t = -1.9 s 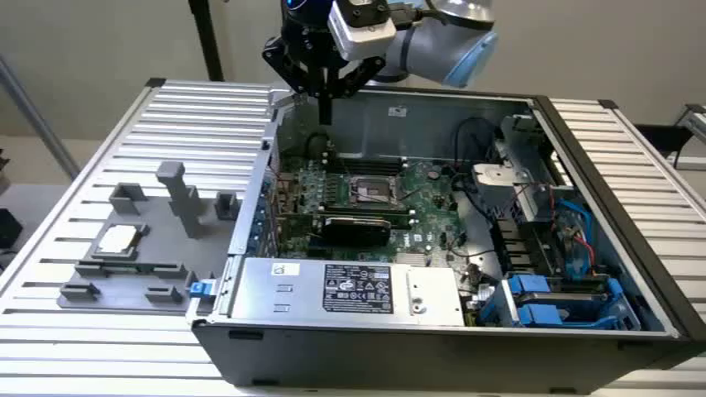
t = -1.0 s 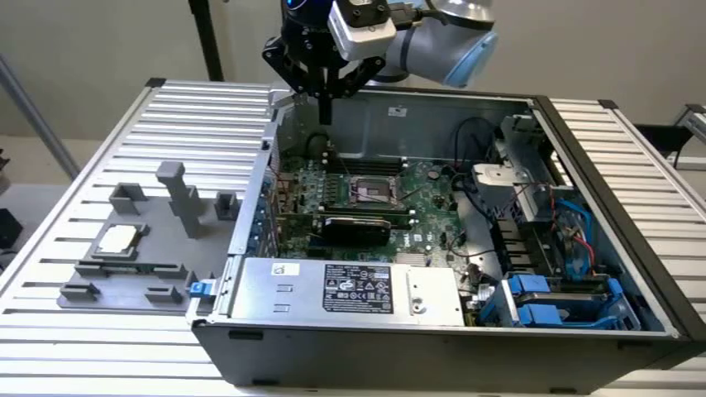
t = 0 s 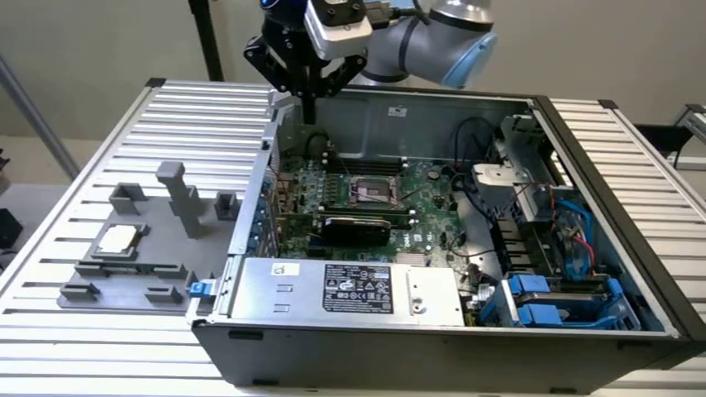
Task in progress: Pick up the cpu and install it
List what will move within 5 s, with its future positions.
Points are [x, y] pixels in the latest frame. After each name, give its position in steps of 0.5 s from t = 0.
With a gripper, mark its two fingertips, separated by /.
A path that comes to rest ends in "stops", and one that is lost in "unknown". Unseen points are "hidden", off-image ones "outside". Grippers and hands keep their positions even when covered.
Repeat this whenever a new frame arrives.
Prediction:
gripper: [311, 123]/[310, 123] [292, 123]/[291, 123] [273, 122]/[273, 122] [254, 122]/[254, 122] [235, 122]/[235, 122] [216, 122]/[215, 122] [197, 123]/[196, 123] [178, 124]/[177, 124] [162, 127]/[162, 127] [144, 130]/[144, 130] [129, 135]/[128, 135]

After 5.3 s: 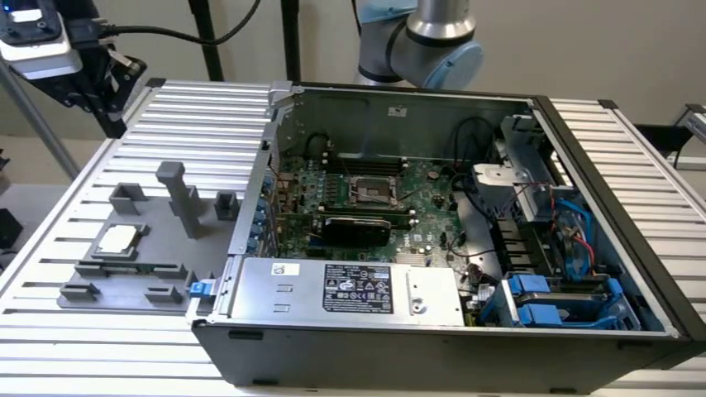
gripper: [119, 138]/[119, 138] [104, 144]/[103, 144] [88, 149]/[88, 149] [76, 152]/[76, 152] [75, 152]/[74, 152] [75, 152]/[74, 152] [75, 152]/[74, 152] [79, 153]/[70, 152] [87, 153]/[62, 151] [95, 152]/[51, 149] [100, 156]/[49, 152]

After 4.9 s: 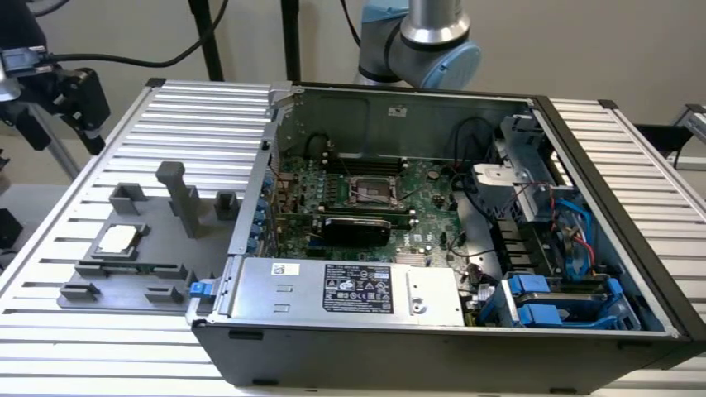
gripper: [99, 155]/[49, 151] [102, 161]/[52, 157] [104, 168]/[55, 164] [106, 174]/[57, 171] [108, 181]/[59, 177] [109, 187]/[62, 184] [111, 193]/[64, 190] [114, 199]/[67, 195] [116, 204]/[70, 200] [119, 208]/[74, 205] [122, 212]/[77, 209]

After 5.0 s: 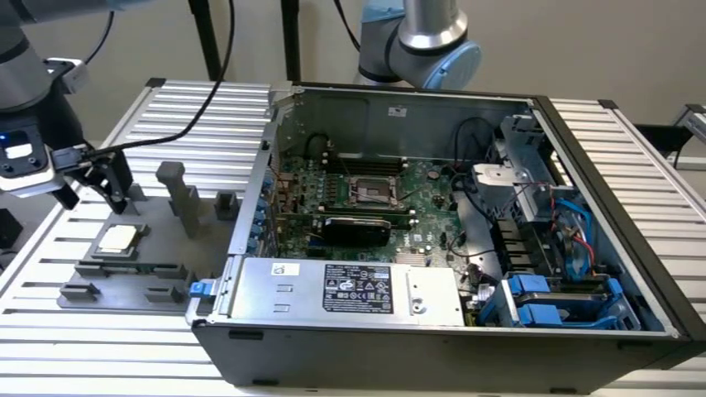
gripper: [122, 212]/[77, 209] [124, 217]/[80, 213] [127, 221]/[83, 217] [129, 225]/[86, 222] [131, 229]/[89, 225] [133, 233]/[91, 229] [135, 236]/[94, 233] [138, 239]/[97, 236] stops

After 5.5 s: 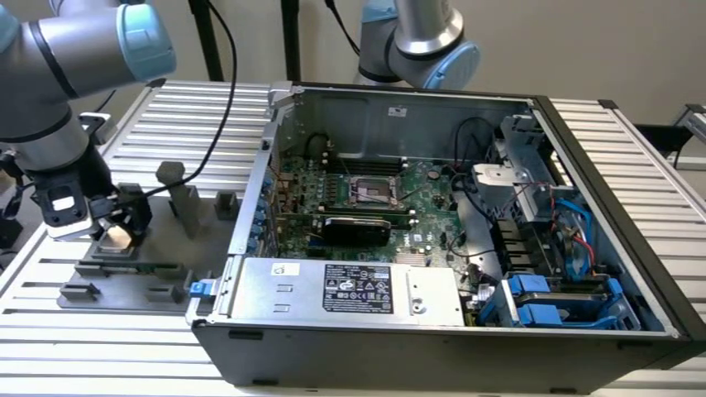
silver square CPU: [118, 239] [118, 239] [118, 239] [117, 239] [116, 239] [114, 237] [109, 230] [104, 223] [97, 214] [89, 205] [81, 192]
gripper: [141, 242]/[102, 239] [139, 243]/[105, 240] [138, 243]/[107, 240] [137, 243]/[107, 241] [135, 243]/[106, 241] [134, 242]/[105, 239] [132, 238]/[102, 235] [126, 230]/[96, 227] [120, 220]/[88, 217] [113, 210]/[80, 207] [107, 199]/[74, 196]

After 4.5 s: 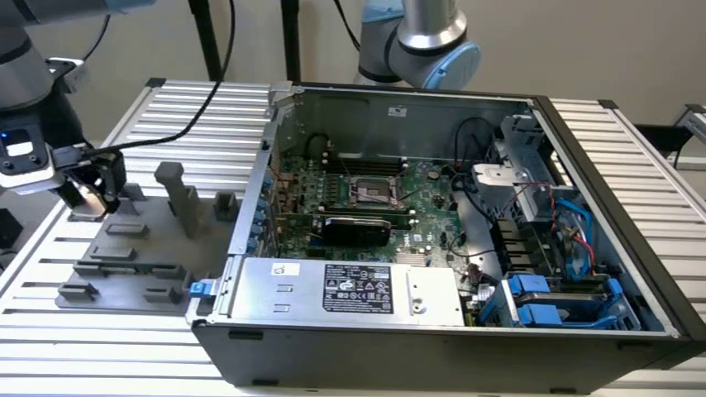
silver square CPU: [89, 205] [81, 192] [80, 180] [84, 168] [100, 160] [115, 152] [131, 144] [147, 137] [165, 133] [182, 130] [193, 128]
gripper: [113, 210]/[80, 207] [107, 199]/[74, 196] [106, 187]/[71, 184] [112, 175]/[75, 171] [123, 161]/[86, 158] [137, 151]/[99, 147] [155, 147]/[116, 144] [174, 145]/[135, 141] [193, 141]/[154, 138] [212, 138]/[172, 134] [231, 134]/[192, 130]

